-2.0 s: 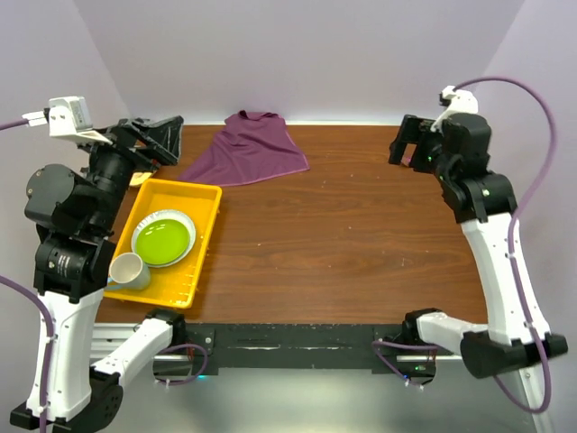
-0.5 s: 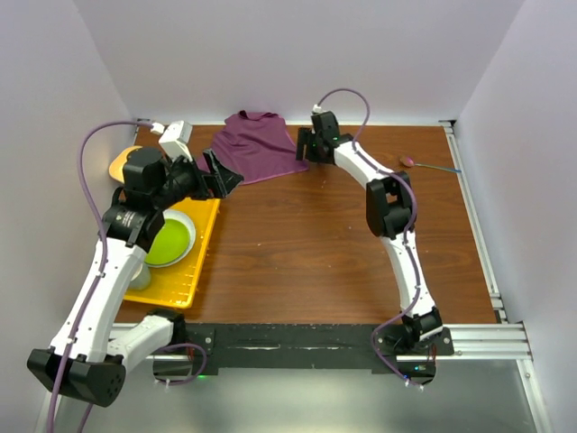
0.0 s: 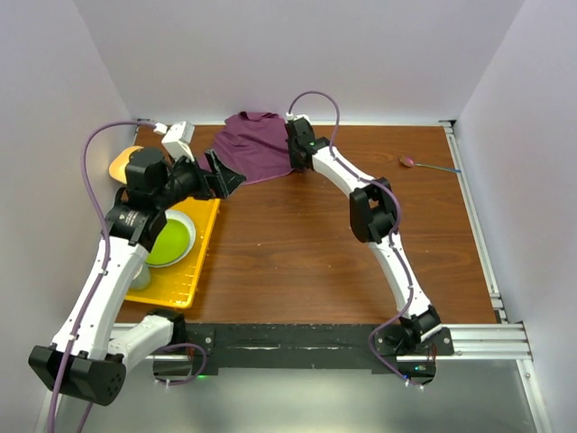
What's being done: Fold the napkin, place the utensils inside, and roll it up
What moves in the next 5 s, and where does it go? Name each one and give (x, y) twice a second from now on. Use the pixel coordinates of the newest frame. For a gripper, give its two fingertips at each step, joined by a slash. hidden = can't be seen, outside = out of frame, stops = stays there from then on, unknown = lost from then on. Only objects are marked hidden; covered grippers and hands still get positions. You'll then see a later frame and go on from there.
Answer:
purple cloth napkin: (250, 153) (294, 178) (334, 192) (347, 203) (345, 213) (346, 213) (347, 214) (345, 213) (330, 182) (352, 251) (308, 243)
robot's left gripper: (221, 176)/(244, 177) (253, 213)/(273, 215) (268, 242)/(291, 249) (257, 244)/(284, 245) (255, 264)/(272, 247) (260, 248)/(277, 240) (275, 246)/(286, 244) (279, 230)/(279, 230) (223, 148)/(223, 148) (235, 145)/(235, 145) (233, 189)/(248, 183)
robot's right gripper: (298, 164)/(301, 164) (337, 204)/(337, 204) (371, 197)/(371, 197) (378, 167)/(378, 167) (378, 164)/(378, 164) (380, 164)/(380, 164) (382, 167)/(382, 167) (386, 159)/(386, 159) (484, 160)/(484, 160) (444, 141)/(444, 141) (364, 171)/(383, 173)

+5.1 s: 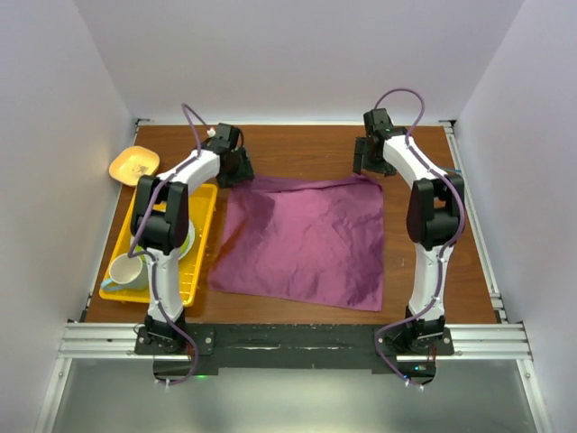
purple cloth napkin: (303, 242) (303, 237) (303, 237) (302, 235) (300, 227) (297, 207) (295, 199) (297, 202) (303, 211) (303, 211) (308, 214)
robot's left gripper: (234, 185)/(251, 179) (274, 172)/(288, 171) (277, 238)/(282, 238) (274, 244)/(278, 244) (274, 250)/(277, 250) (273, 202)/(283, 201) (271, 209)/(279, 209) (284, 253)/(291, 254) (303, 272)/(310, 273) (269, 232)/(281, 232) (250, 229)/(263, 226)
robot's right gripper: (361, 172)/(384, 174) (345, 166)/(370, 167) (304, 179)/(312, 181) (284, 185)/(292, 187) (267, 160)/(277, 165) (269, 111)/(286, 121) (296, 171)/(320, 176) (341, 196)/(367, 200) (360, 219)/(386, 225) (358, 230)/(373, 236) (373, 239)/(385, 246)

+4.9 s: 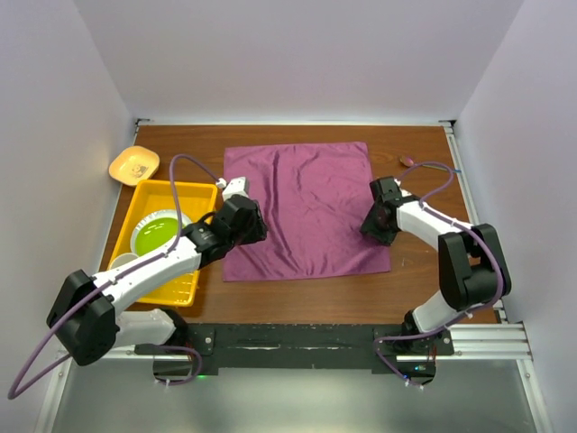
purple cloth napkin: (305, 212) (317, 223) stops
robot's left gripper: (253, 230)/(266, 228) (256, 236)/(267, 234) (255, 255)/(266, 254) (251, 261)/(261, 260) (244, 253)/(260, 251) (195, 209)/(216, 203) (158, 220)/(178, 211) stops
robot's right gripper: (366, 236)/(378, 242) (368, 223)/(389, 232) (358, 168)/(373, 172) (367, 172)/(378, 175) (366, 170)/(385, 172) (302, 207)/(329, 197) (239, 283)/(251, 270) (231, 287)/(238, 278) (231, 290)/(238, 281) (232, 292)/(238, 284) (232, 288)/(232, 288)

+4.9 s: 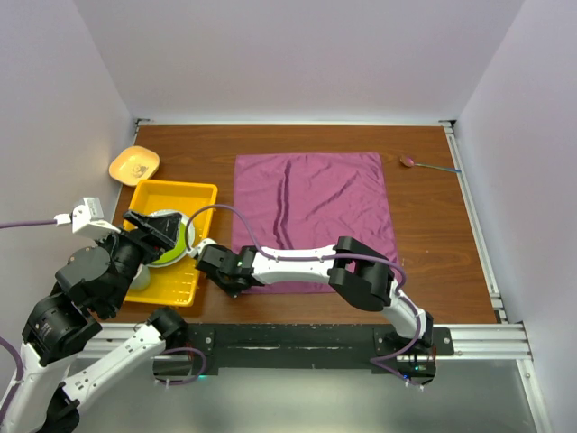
purple cloth napkin: (313, 224) (314, 223) (320, 218) (332, 206) (336, 202) (338, 200) stops
robot's left gripper: (158, 223)/(179, 213) (161, 224)/(182, 213) (178, 217)/(201, 208) (207, 207)/(233, 201) (218, 204)/(243, 199) (226, 203)/(251, 198) (227, 203)/(252, 198) (227, 203)/(253, 199) (229, 203)/(255, 199) (250, 198)/(275, 194) (275, 164)/(275, 163)
robot's right gripper: (232, 288)/(232, 288) (233, 291)/(233, 291) (299, 202)/(299, 202) (343, 177)/(343, 177) (359, 159)/(359, 159) (368, 152)/(368, 152) (371, 152)/(371, 152) (371, 148)/(371, 148) (372, 150)/(372, 150) (369, 146)/(388, 157) (327, 172)/(344, 176)

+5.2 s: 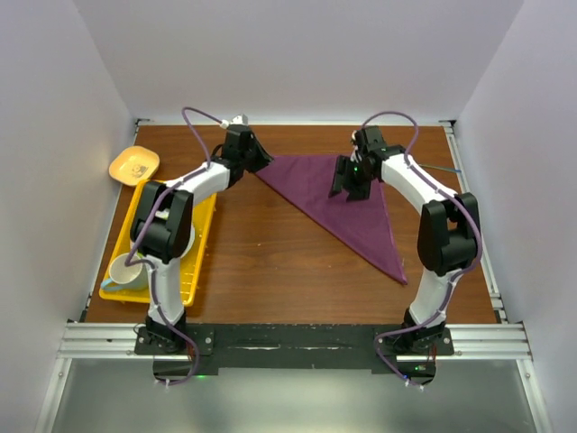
iridescent metal spoon: (426, 166) (426, 166) (426, 166) (426, 166) (426, 166) (426, 166) hidden hidden (426, 166) (426, 170) (423, 184)
robot's left gripper: (271, 159)/(272, 159) (253, 159)/(253, 158) (247, 162)/(247, 161) (245, 158)/(245, 158) (257, 148)/(263, 146) (261, 153)/(271, 150) (259, 180)/(269, 179) (258, 186)/(268, 187) (259, 191)/(269, 192) stops
robot's right gripper: (331, 195)/(347, 199) (367, 230)/(379, 235) (389, 259)/(398, 266) (393, 268)/(402, 275) (390, 260)/(399, 267) (387, 270)/(398, 279) (387, 176)/(412, 184) (416, 156)/(438, 160) (416, 147)/(433, 158) (416, 153)/(433, 165) (412, 172)/(429, 185)

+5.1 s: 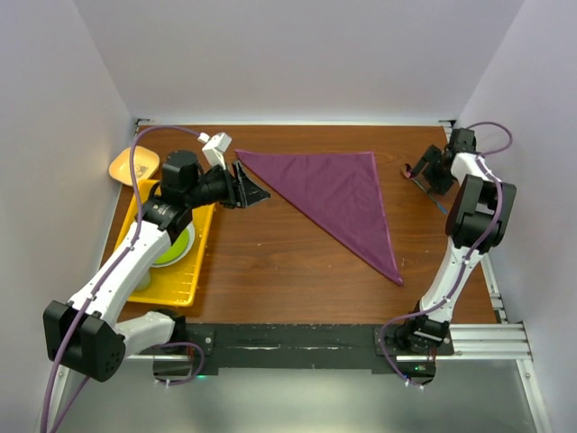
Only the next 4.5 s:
iridescent metal spoon: (422, 188) (418, 187) (411, 176) (363, 174) (317, 192) (320, 207) (317, 206) (314, 207) stops
robot's left gripper: (259, 193)/(269, 194) (260, 192)/(270, 193) (259, 192)/(269, 193) (249, 187)/(260, 187) (243, 189)/(255, 188) stops
robot's right gripper: (411, 177)/(428, 190) (408, 190)/(424, 194) (413, 182)/(413, 182) (359, 171)/(359, 171) (316, 190)/(316, 190) (320, 206)/(320, 206) (315, 204)/(315, 204) (313, 206)/(313, 206) (310, 206)/(310, 206) (300, 212)/(318, 195)

